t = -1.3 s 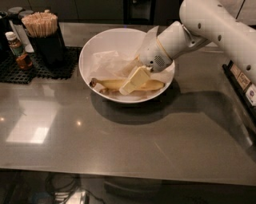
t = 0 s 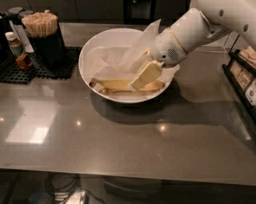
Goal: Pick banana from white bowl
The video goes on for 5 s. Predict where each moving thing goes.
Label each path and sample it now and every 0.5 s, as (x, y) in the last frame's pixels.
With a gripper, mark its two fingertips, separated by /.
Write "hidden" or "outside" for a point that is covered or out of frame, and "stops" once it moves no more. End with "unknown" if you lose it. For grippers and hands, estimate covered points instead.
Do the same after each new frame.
yellow banana with dark stem: (127, 84) (127, 85) (127, 85) (127, 85) (127, 85) (127, 85) (127, 85) (127, 85) (127, 85) (128, 81) (132, 71)
robot gripper: (132, 88)/(128, 69) (132, 92)/(129, 73) (132, 94)/(129, 76) (131, 94)/(128, 75) (127, 92)/(126, 73) (126, 93)/(126, 74) (124, 94)/(124, 76) (125, 94)/(126, 77) (126, 94)/(128, 79) (128, 91)/(130, 76) (130, 80)/(133, 66)

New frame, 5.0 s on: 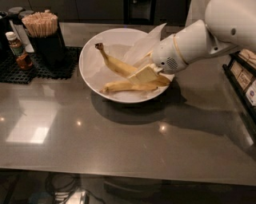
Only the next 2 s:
yellow banana with dark stem: (132, 71) (145, 46) (156, 35) (154, 40) (130, 64)
robot gripper: (130, 80)/(133, 66) (143, 60)/(144, 41) (154, 54)/(152, 27) (154, 60)/(150, 28) (133, 80)/(129, 49)

